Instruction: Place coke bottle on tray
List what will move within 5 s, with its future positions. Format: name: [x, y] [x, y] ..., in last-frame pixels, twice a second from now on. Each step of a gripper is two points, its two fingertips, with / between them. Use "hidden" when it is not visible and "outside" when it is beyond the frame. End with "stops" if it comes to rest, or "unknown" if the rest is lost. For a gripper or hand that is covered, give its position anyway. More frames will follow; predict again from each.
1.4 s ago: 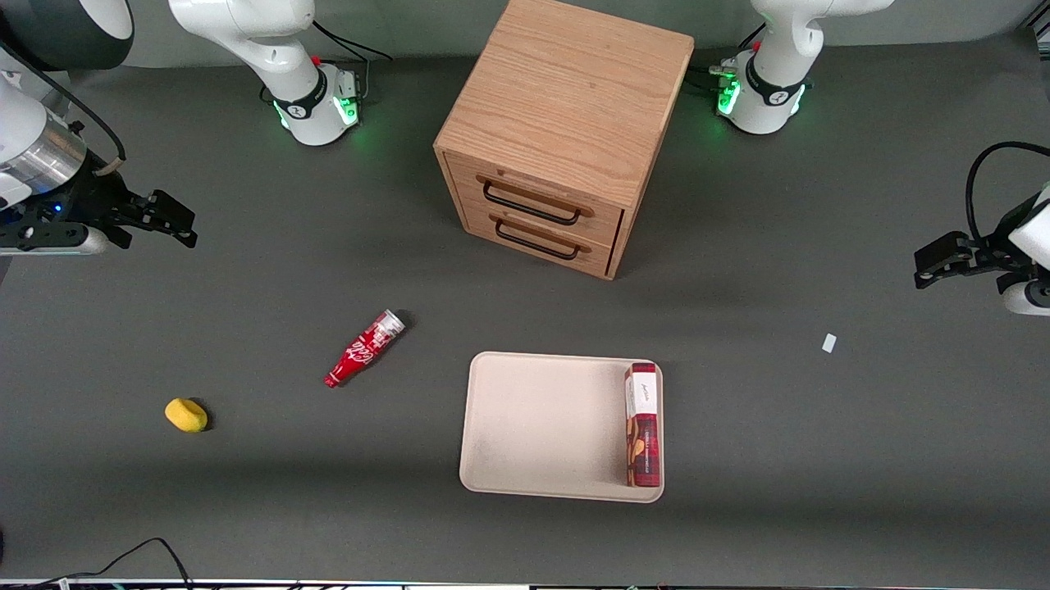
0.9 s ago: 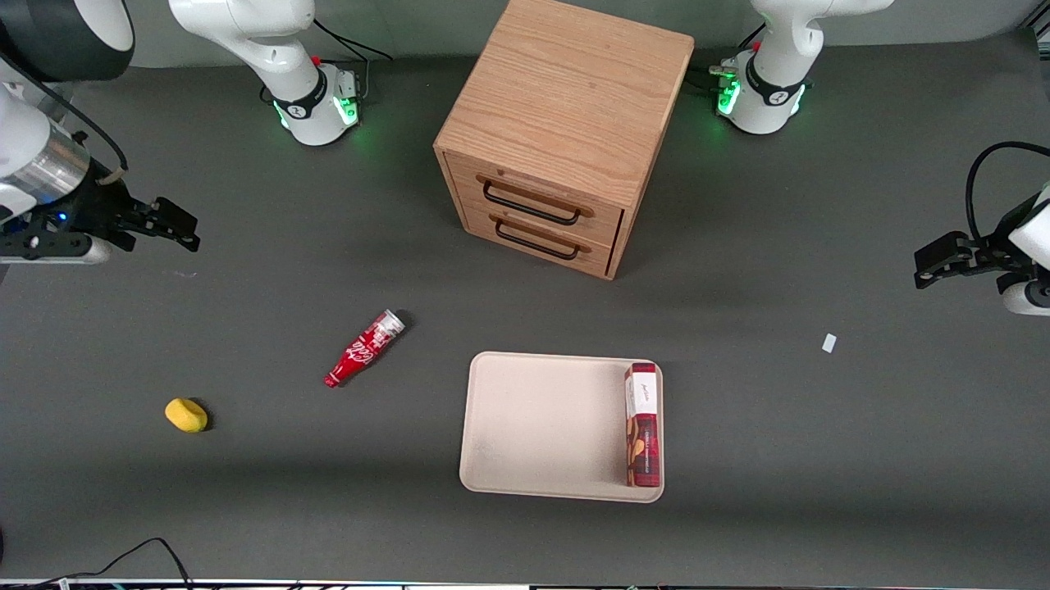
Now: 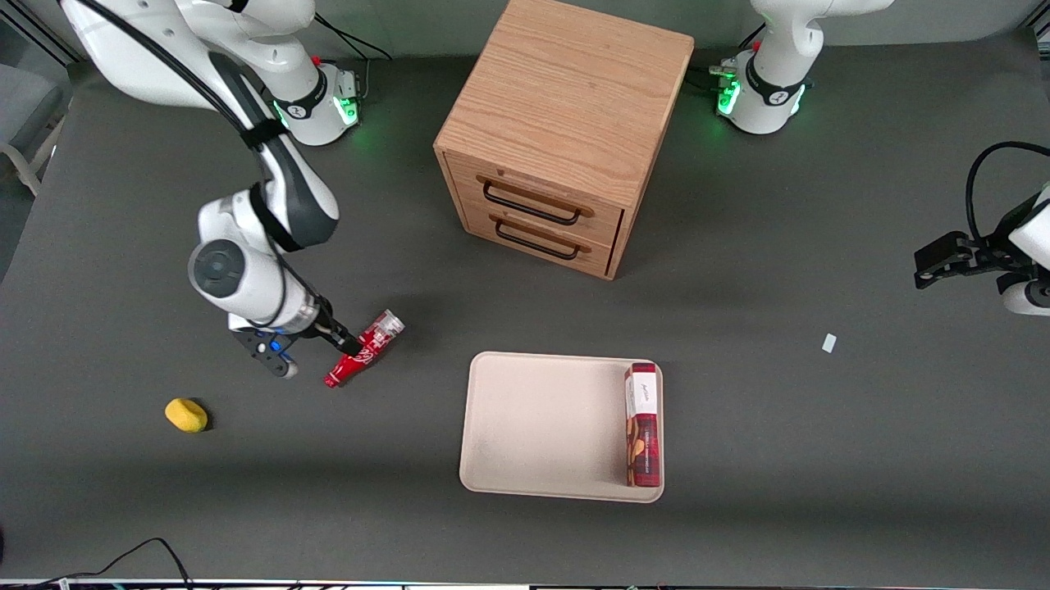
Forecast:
red coke bottle: [366, 347] [366, 347] [366, 348] [369, 354] [361, 372] [395, 419] [469, 431] [489, 417] [487, 418] [492, 418] [496, 418]
gripper: [326, 319]/[358, 347] [355, 329]/[382, 359] [365, 333]/[386, 356] [368, 338]/[383, 355] [357, 356]/[378, 371] [386, 403]/[413, 411] [458, 412]/[485, 415] [479, 402]/[504, 404] [475, 404]/[500, 406] [466, 405]/[509, 409] [466, 408]/[509, 412]

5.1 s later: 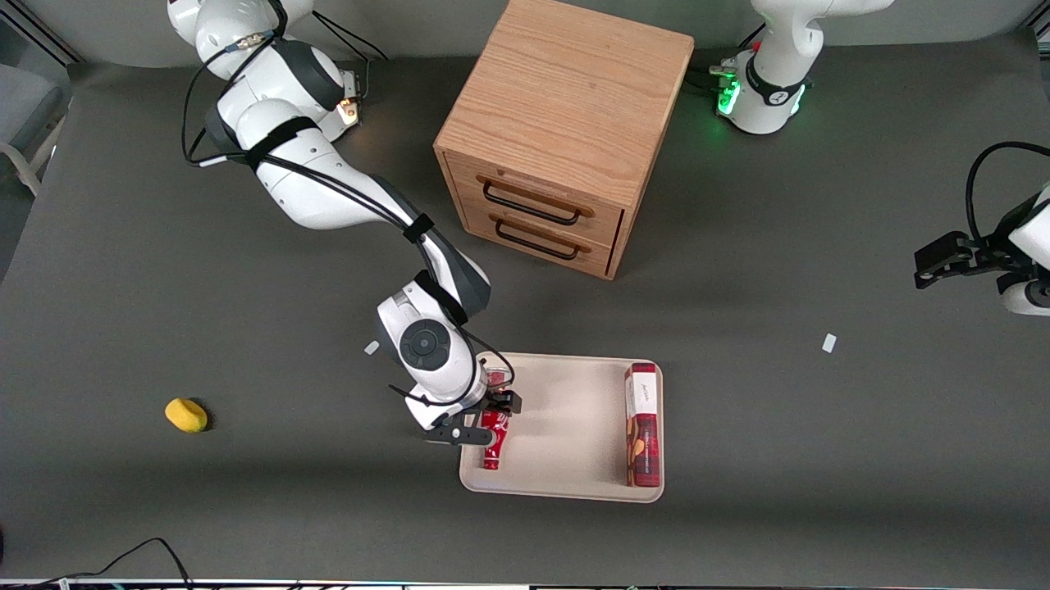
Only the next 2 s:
gripper: [466, 409]/[509, 412] [465, 412]/[508, 416] [393, 427]/[442, 437] [263, 380]/[316, 385] [163, 261]/[218, 270]

